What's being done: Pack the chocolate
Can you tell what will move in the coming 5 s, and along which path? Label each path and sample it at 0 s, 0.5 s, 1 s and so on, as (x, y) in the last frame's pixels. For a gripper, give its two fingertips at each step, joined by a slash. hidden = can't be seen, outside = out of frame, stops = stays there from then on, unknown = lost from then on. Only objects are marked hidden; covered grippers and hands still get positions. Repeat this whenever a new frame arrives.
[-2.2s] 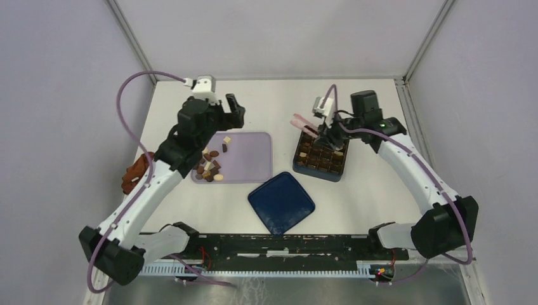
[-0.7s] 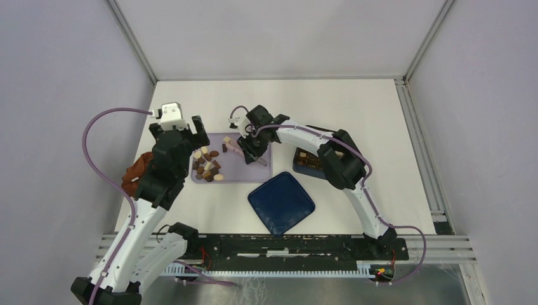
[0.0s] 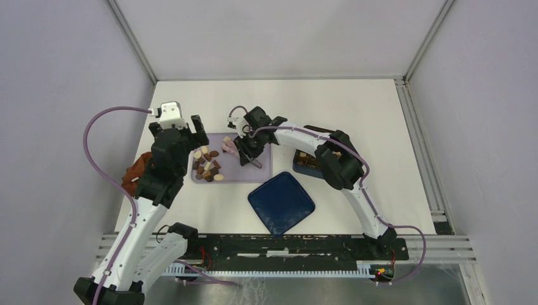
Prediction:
pink-tipped tongs: (243, 157) (252, 147) (294, 135) (306, 134) (308, 133) (313, 131) (318, 128) (336, 122) (344, 120) (355, 117) (360, 116)
lilac tray: (232, 158) (232, 158) (232, 158) (233, 158) (237, 158) (247, 157) stops
brown chocolate piece: (216, 164) (216, 164) hidden hidden hidden (238, 167) hidden (238, 165) (238, 165) hidden (235, 163)
dark oblong chocolate piece: (224, 147) (224, 147) hidden hidden hidden hidden hidden hidden hidden (240, 147) (240, 147)
robot's left gripper: (175, 129)/(201, 124) (178, 129)/(203, 125) (229, 144)/(236, 142) (258, 165)/(260, 164) (272, 166)/(273, 166) (287, 162)/(288, 162) (287, 158)/(292, 158) (295, 144)/(306, 143) (300, 150)/(304, 151) (300, 149)/(300, 149) (302, 144)/(302, 144)
robot's right gripper: (242, 164)/(246, 159) (248, 159)/(251, 154) (298, 138)/(301, 131) (305, 146)/(307, 138) (307, 144)/(309, 137) (311, 141)/(314, 134) (315, 139)/(318, 132) (331, 133)/(335, 127) (337, 131)/(341, 125) (347, 127)/(352, 122) (352, 126)/(357, 120)

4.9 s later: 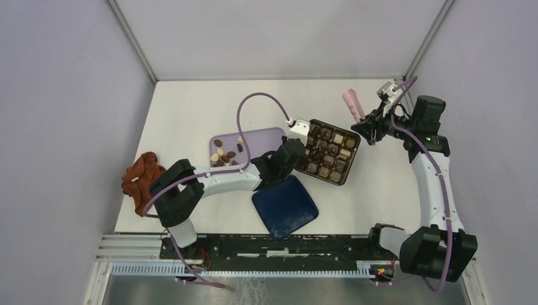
pink-tipped tongs: (360, 116) (359, 116) (358, 117) (350, 117) (285, 144) (265, 158) (260, 160) (256, 161) stops
robot's left gripper: (301, 145)/(301, 145) (305, 141)/(305, 141) (305, 149)/(306, 149) (298, 138)/(311, 140) (211, 126)/(233, 127) (170, 142)/(198, 137) stops
robot's right gripper: (352, 126)/(357, 120) (351, 126)/(356, 121) (351, 127)/(355, 121) (347, 128)/(352, 122) (288, 153)/(289, 145) (269, 166)/(269, 158) (269, 168)/(269, 160) (266, 169)/(266, 161) (265, 166)/(265, 158) (261, 166)/(262, 158) (260, 166)/(260, 161)

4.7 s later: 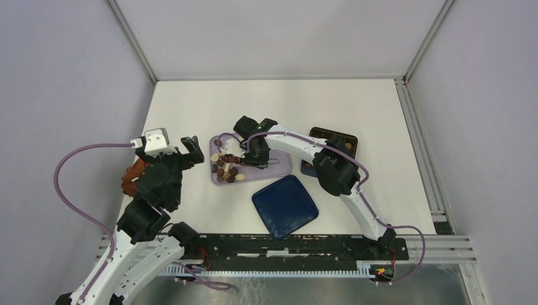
pink-tipped tongs: (252, 160) (251, 160) (260, 156) (303, 147) (322, 157) (341, 168) (356, 177) (356, 178) (332, 169) (306, 159) (267, 152)
brown chocolate piece: (231, 160) (230, 160) (239, 152) (280, 138) (299, 148) (317, 158) (333, 166) stops
robot's right gripper: (261, 168)/(262, 160) (260, 166)/(260, 161) (266, 161)/(266, 156) (307, 155)/(308, 150) (351, 174)/(353, 169) (356, 182)/(358, 178) (358, 185)/(360, 180) (357, 186)/(360, 180) (354, 174)/(357, 167) (311, 167)/(311, 159) (272, 159)/(273, 152)

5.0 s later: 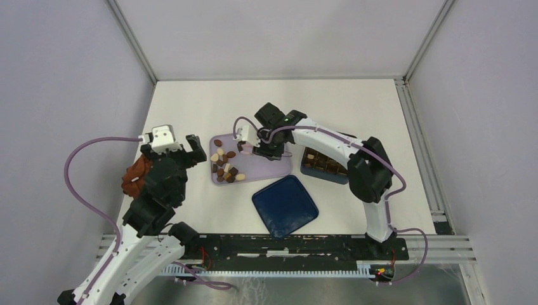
pink-tipped tongs: (265, 152) (262, 151) (259, 150) (257, 150) (258, 149) (257, 149) (257, 150) (288, 141) (331, 136) (351, 147) (351, 147)
dark oblong chocolate piece: (240, 147) (240, 147) (240, 147) (240, 147) (239, 146) (238, 145) (237, 146) (267, 132) (311, 119) (332, 127) (332, 127)
robot's left gripper: (169, 143)/(197, 136) (167, 143)/(195, 136) (167, 142)/(195, 136) (167, 142)/(195, 136) (166, 142)/(194, 136) (167, 142)/(194, 135) (166, 142)/(194, 135) (172, 140)/(199, 135) (250, 144)/(266, 144) (296, 150)/(305, 150) (305, 149)/(310, 150)
robot's right gripper: (271, 158)/(272, 151) (265, 157)/(266, 149) (263, 156)/(265, 148) (265, 157)/(267, 149) (267, 156)/(269, 148) (264, 155)/(266, 147) (264, 156)/(265, 151) (273, 147)/(274, 141) (340, 152)/(342, 148) (348, 156)/(351, 152) (348, 155)/(351, 151)

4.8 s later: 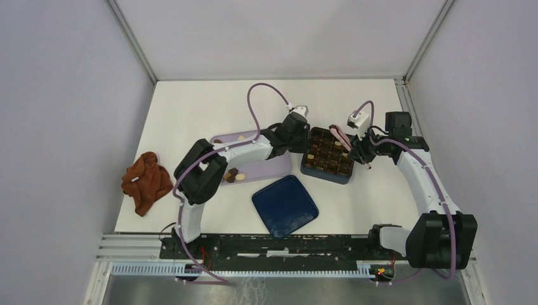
pink-tipped tongs: (351, 147) (351, 147) (350, 146) (352, 150) (347, 163) (340, 167) (338, 169) (337, 170) (336, 170) (344, 159) (355, 145)
dark compartmented chocolate box: (330, 155) (327, 156) (326, 143) (319, 135) (321, 136) (325, 139) (325, 142) stops
brown chocolate piece: (333, 166) (331, 167) (328, 158) (321, 151) (323, 152) hidden hidden hidden hidden (324, 160) (326, 161)
dark oblong chocolate piece: (332, 127) (333, 128) (331, 126) (333, 131) (325, 149) (317, 155) (313, 158) (312, 159) stops
robot's left gripper: (304, 147)/(311, 147) (306, 150)/(306, 150) (300, 139)/(300, 139) (290, 130)/(290, 130) (295, 130)/(295, 130) (298, 134)/(298, 134) (299, 138)/(299, 138) (299, 138)/(299, 138) (299, 139)/(299, 139) (298, 140)/(298, 140) (297, 144)/(297, 144)
robot's right gripper: (348, 155)/(351, 151) (349, 155)/(352, 151) (346, 156)/(349, 151) (350, 158)/(352, 153) (350, 171)/(351, 165) (342, 173)/(344, 167) (338, 174)/(340, 169) (337, 177)/(339, 171) (336, 177)/(339, 170) (337, 172)/(340, 165) (357, 147)/(361, 141)

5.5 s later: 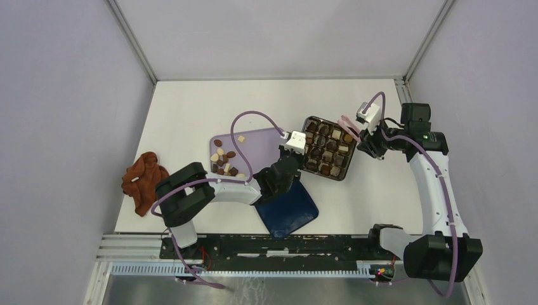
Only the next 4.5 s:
pink-tipped tongs: (361, 138) (359, 140) (355, 143) (336, 150) (278, 170) (260, 167) (250, 173) stops
robot's left gripper: (301, 143)/(301, 143) (305, 139)/(305, 139) (306, 148)/(311, 148) (274, 119)/(291, 120) (192, 131)/(220, 129) (172, 141)/(201, 136) (166, 141)/(194, 135) stops
robot's right gripper: (358, 146)/(362, 140) (356, 149)/(360, 143) (353, 152)/(357, 146) (335, 159)/(337, 152) (284, 175)/(283, 168) (267, 172)/(266, 164) (261, 178)/(259, 169) (259, 178)/(257, 169) stops

